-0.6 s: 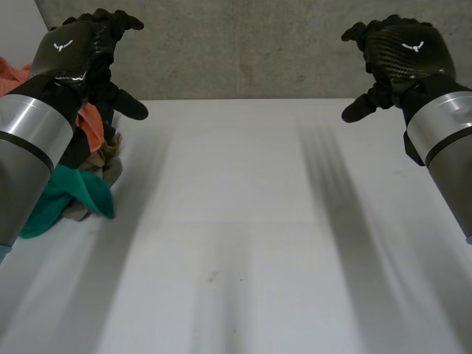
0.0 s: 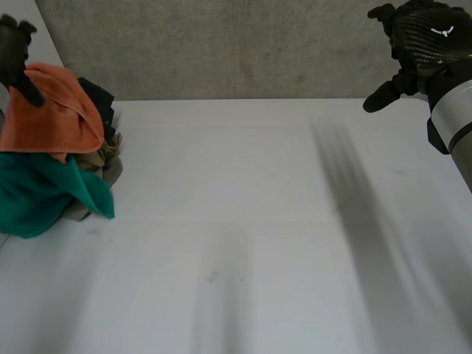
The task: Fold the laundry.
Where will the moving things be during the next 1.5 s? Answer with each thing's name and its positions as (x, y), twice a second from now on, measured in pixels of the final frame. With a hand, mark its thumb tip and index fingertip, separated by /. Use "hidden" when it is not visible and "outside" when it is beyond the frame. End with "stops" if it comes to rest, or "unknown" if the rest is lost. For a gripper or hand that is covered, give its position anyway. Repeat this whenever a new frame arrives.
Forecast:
orange towel: (51, 111) (53, 83) (193, 210) (190, 214)
left robot hand: (40, 103)/(35, 30) (47, 34)/(44, 12) (203, 167)/(205, 145) (136, 185)/(141, 118)
right robot hand: (366, 108)/(369, 15) (362, 116)/(363, 27) (364, 122)/(362, 35) (305, 220)/(278, 153)

